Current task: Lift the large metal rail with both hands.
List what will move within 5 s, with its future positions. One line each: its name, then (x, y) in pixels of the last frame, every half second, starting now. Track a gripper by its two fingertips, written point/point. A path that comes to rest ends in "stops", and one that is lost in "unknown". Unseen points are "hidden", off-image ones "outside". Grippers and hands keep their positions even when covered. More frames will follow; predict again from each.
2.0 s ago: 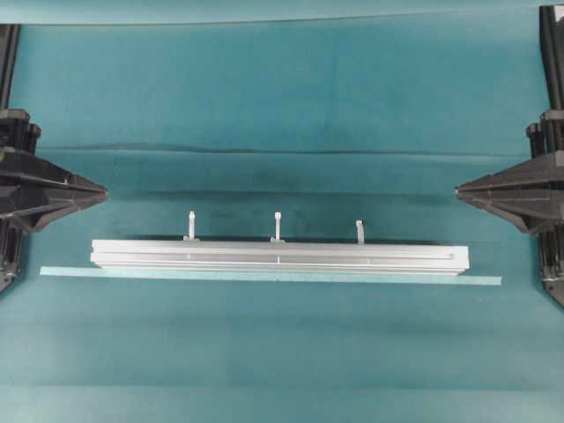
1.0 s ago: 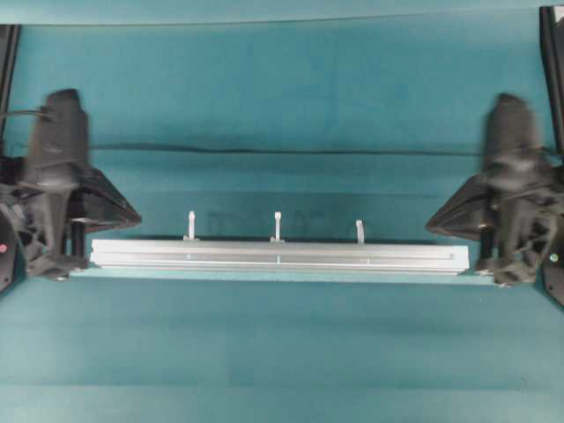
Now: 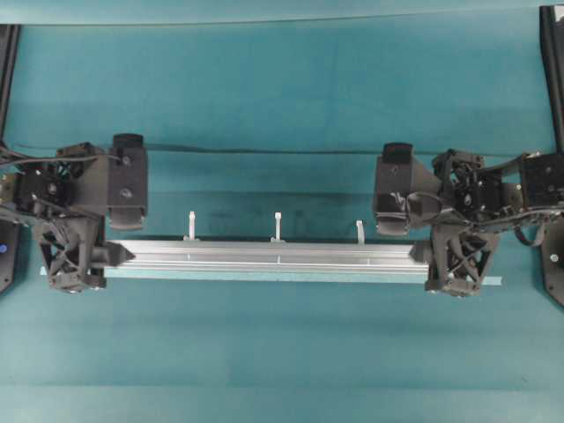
large silver metal rail: (279, 257) (279, 257) (279, 257) (279, 257) (279, 257) (279, 256) (277, 247) (273, 232) (268, 213) (270, 197) (271, 182)
left gripper: (137, 226)/(135, 256) (156, 228)/(150, 270) (175, 232)/(171, 274) (182, 235)/(177, 276) (182, 238)/(177, 275) (181, 242)/(177, 270) (173, 233)/(170, 259) (161, 217)/(157, 245) (141, 195)/(137, 227) (132, 176)/(128, 213) (122, 159)/(119, 199)
right gripper: (409, 229)/(409, 255) (400, 232)/(401, 272) (393, 236)/(393, 277) (387, 240)/(387, 280) (384, 243)/(385, 280) (382, 246)/(383, 276) (386, 237)/(386, 265) (393, 222)/(393, 252) (404, 200)/(403, 232) (417, 181)/(416, 217) (428, 165)/(427, 205)

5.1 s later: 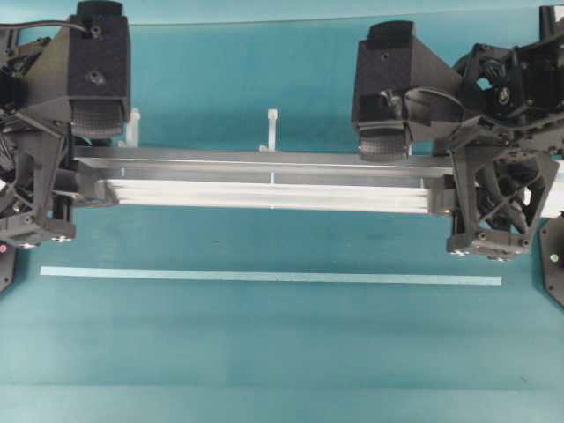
large silver metal rail: (271, 180) (274, 189) (276, 217) (276, 233) (275, 243) (276, 252) (276, 259) stops
left gripper: (121, 157)/(118, 197) (129, 166)/(126, 205) (150, 198)/(149, 231) (166, 219)/(163, 248) (172, 230)/(168, 257) (177, 240)/(173, 266) (181, 246)/(177, 272) stops
right gripper: (429, 163)/(428, 204) (421, 171)/(421, 210) (399, 202)/(400, 234) (384, 221)/(384, 251) (376, 232)/(376, 259) (375, 241)/(375, 267) (374, 247)/(374, 273) stops

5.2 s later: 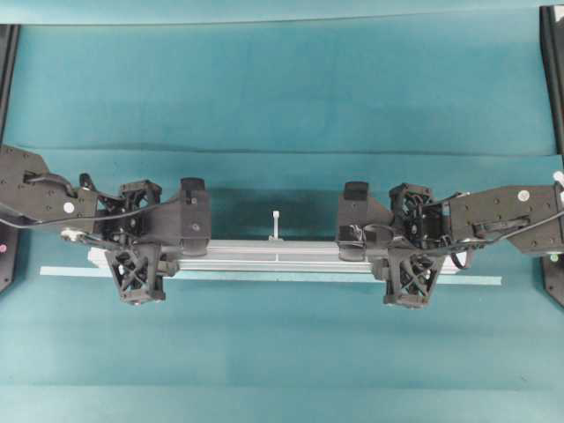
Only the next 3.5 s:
left gripper: (182, 243)/(179, 269) (182, 245)/(179, 270) (183, 244)/(180, 270) (181, 241)/(179, 270) (171, 229)/(169, 265) (161, 218)/(159, 261) (128, 192)/(124, 241) (107, 171)/(101, 223)
right gripper: (373, 245)/(372, 270) (374, 246)/(373, 270) (374, 245)/(374, 271) (375, 241)/(374, 271) (376, 228)/(373, 268) (377, 214)/(371, 265) (401, 180)/(397, 237) (433, 160)/(431, 219)

